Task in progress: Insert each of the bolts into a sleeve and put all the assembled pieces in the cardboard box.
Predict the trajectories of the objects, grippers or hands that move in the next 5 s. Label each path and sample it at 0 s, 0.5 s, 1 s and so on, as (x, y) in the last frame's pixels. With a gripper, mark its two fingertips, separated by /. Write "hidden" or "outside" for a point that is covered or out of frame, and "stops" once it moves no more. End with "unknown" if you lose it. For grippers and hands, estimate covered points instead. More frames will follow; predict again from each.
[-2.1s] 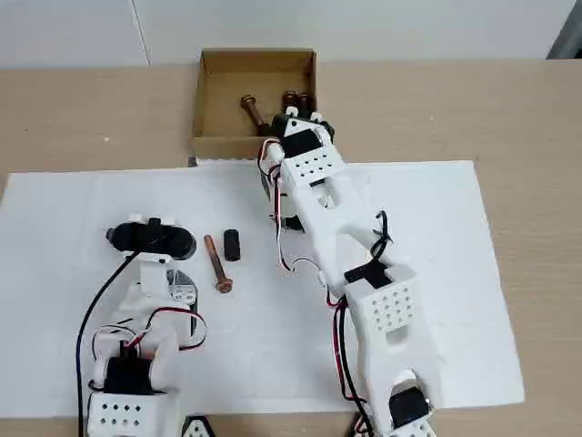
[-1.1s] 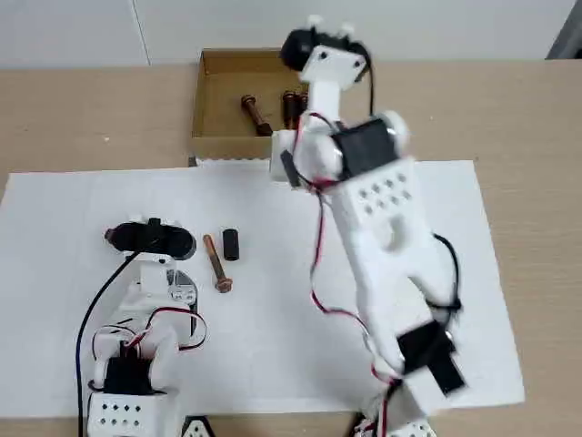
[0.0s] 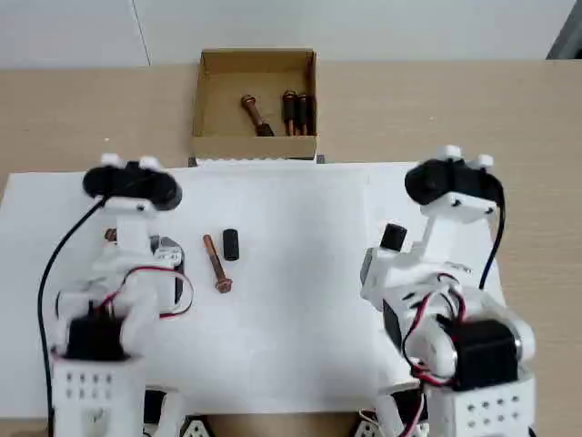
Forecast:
black sleeve: (392, 241) (392, 252) (392, 258) (393, 261) stops
black sleeve: (231, 245) (231, 245) hidden hidden hidden hidden (284, 260) stops
copper bolt: (216, 264) (216, 264) (216, 264) (216, 264) (216, 265) (214, 265) (203, 257) (186, 252) (171, 262) (155, 272) (152, 274)
left gripper: (156, 236)/(166, 238) (165, 249)/(181, 249) (177, 258)/(198, 258) (193, 265)/(216, 266) (203, 269)/(227, 273) (204, 270)/(223, 274) (195, 262)/(210, 265) (179, 257)/(190, 253) (161, 267)/(171, 249) (144, 278)/(152, 246) (136, 283)/(161, 249)
right gripper: (400, 249)/(379, 246) (400, 263)/(379, 258) (400, 270)/(378, 265) stops

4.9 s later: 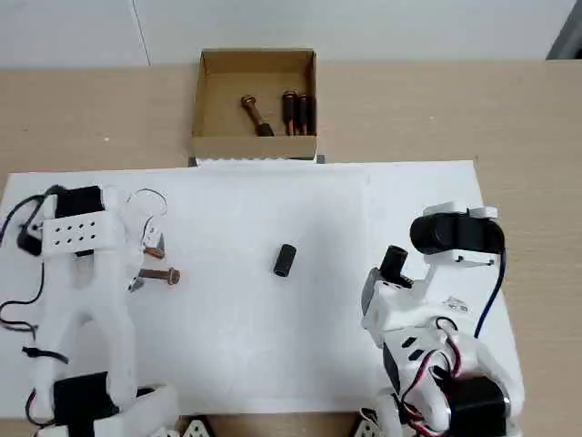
black sleeve: (393, 263) (393, 263) (392, 263) (391, 263) (391, 263) (391, 263) (391, 263) (391, 263) (392, 260) (392, 262) (366, 266)
copper bolt: (152, 274) (152, 274) (152, 274) (152, 274) (152, 274) (152, 275) (150, 278) (149, 269) (151, 247) (206, 227) (207, 226)
left gripper: (138, 285)/(159, 246) (129, 274)/(167, 264) (130, 260)/(156, 282) (138, 255)/(146, 290) (148, 258)/(152, 297) (157, 264)/(159, 299) (160, 271)/(162, 293) (160, 264)/(161, 278) (161, 241)/(163, 253) (207, 217)/(212, 227) (203, 213)/(212, 219)
right gripper: (400, 275)/(378, 269) (400, 275)/(378, 269) (400, 275)/(378, 269) (399, 275)/(378, 270) (399, 275)/(377, 270) (399, 275)/(377, 270) (399, 275)/(377, 270) (399, 275)/(377, 270) (401, 271)/(378, 268) (401, 272)/(379, 270) (375, 274)/(354, 276)

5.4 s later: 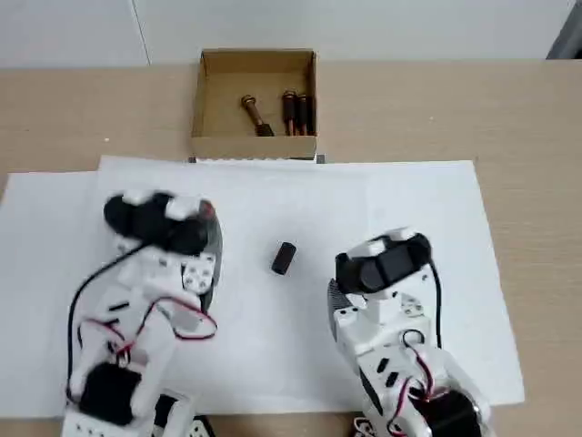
black sleeve: (345, 269) (305, 265) (276, 274) (275, 272) (273, 272) (271, 271) (270, 269) (271, 271) (300, 261) (336, 248) (330, 212)
copper bolt: (207, 226) (206, 240) (221, 229) (249, 243) (264, 260) (272, 269) (274, 269) (275, 273) (304, 262) (339, 248) (333, 211)
left gripper: (200, 209)/(213, 212) (188, 223)/(203, 221) (202, 214)/(217, 211) (231, 224)/(246, 223) (248, 243)/(263, 243) (256, 253)/(277, 254) (256, 254)/(287, 255) (245, 242)/(277, 246) (212, 240)/(234, 243) (173, 240)/(183, 242) (179, 248)/(187, 249)
right gripper: (355, 276)/(335, 280) (315, 269)/(296, 280) (286, 272)/(271, 287) (283, 270)/(268, 285) (282, 271)/(267, 286) (281, 271)/(266, 286) (281, 270)/(266, 285) (281, 271)/(266, 286) (310, 262)/(293, 272) (346, 250)/(326, 255) (340, 216)/(320, 222)

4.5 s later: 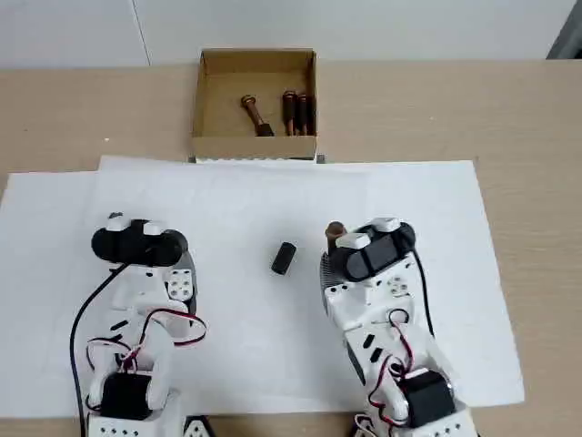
black sleeve: (336, 248) (330, 212) (295, 129) hidden hidden hidden (276, 119) stops
copper bolt: (339, 248) (333, 211) (296, 129) hidden hidden hidden (277, 123) stops
right gripper: (346, 250)/(326, 255) (340, 216)/(320, 222) (304, 131)/(285, 138) (284, 98)/(265, 106) (282, 98)/(259, 107) (290, 110)/(265, 119) (302, 150)/(278, 159) (301, 208)/(273, 215) (293, 235)/(263, 239) (289, 252)/(268, 255) (283, 247)/(266, 250)

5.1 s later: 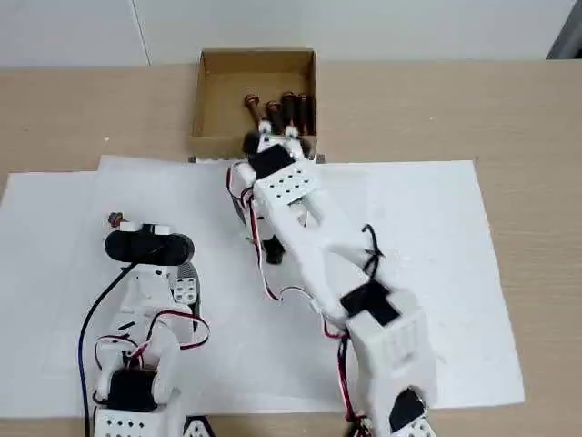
black sleeve: (274, 249) hidden hidden (404, 282) (403, 289) (393, 289) (387, 289) (386, 290) (378, 289) (368, 287) (345, 287)
copper bolt: (137, 230) (137, 230) (137, 230) (137, 230) (137, 230) (137, 230) (137, 230) (135, 234) (156, 218) (183, 197) (202, 196)
left gripper: (179, 248)/(187, 249) (170, 239)/(180, 240) (144, 234)/(155, 231) (119, 229)/(130, 222) (110, 239)/(129, 228) (112, 238)/(126, 226) (115, 235)/(128, 222) (120, 236)/(130, 226) (144, 216)/(155, 209) (173, 190)/(186, 188) (192, 186)/(206, 185)
right gripper: (282, 246)/(265, 249) (311, 179)/(292, 185) (357, 227)/(337, 229) (404, 275)/(383, 273) (413, 290)/(391, 285) (403, 286)/(382, 284) (396, 284)/(374, 285) (395, 284)/(373, 285) (387, 283)/(365, 285) (377, 281)/(356, 284) (354, 280)/(333, 286)

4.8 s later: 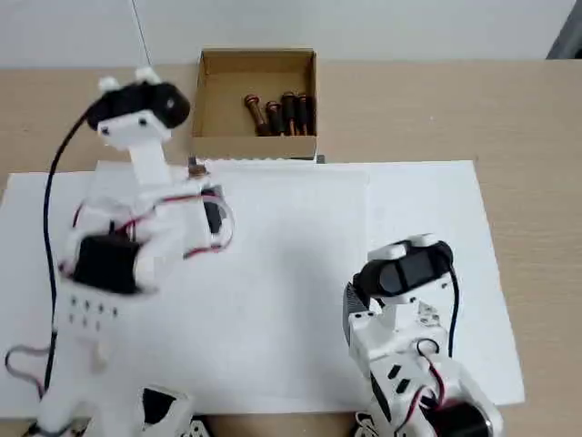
black sleeve: (362, 287) (319, 288) (276, 289) (257, 291) (258, 291) (258, 292) (258, 291) (261, 289) (273, 279) (285, 270) (300, 251)
copper bolt: (199, 184) (207, 213) (214, 242) (218, 253) (239, 261) (242, 263) (246, 279) (259, 288) (273, 280) (288, 272) (304, 255)
left gripper: (190, 175)/(204, 175) (195, 202)/(211, 201) (200, 230)/(217, 228) (203, 240)/(221, 237) (225, 249)/(242, 245) (227, 248)/(244, 245) (232, 267)/(250, 263) (234, 276)/(254, 274) (209, 266)/(225, 265) (184, 255)/(197, 256) (171, 252)/(181, 253)
right gripper: (371, 280)/(350, 284) (328, 280)/(308, 289) (285, 280)/(265, 293) (266, 280)/(246, 297) (266, 280)/(246, 297) (266, 280)/(247, 298) (266, 279)/(248, 296) (270, 276)/(252, 293) (282, 270)/(264, 285) (295, 263)/(277, 276) (308, 247)/(291, 258)

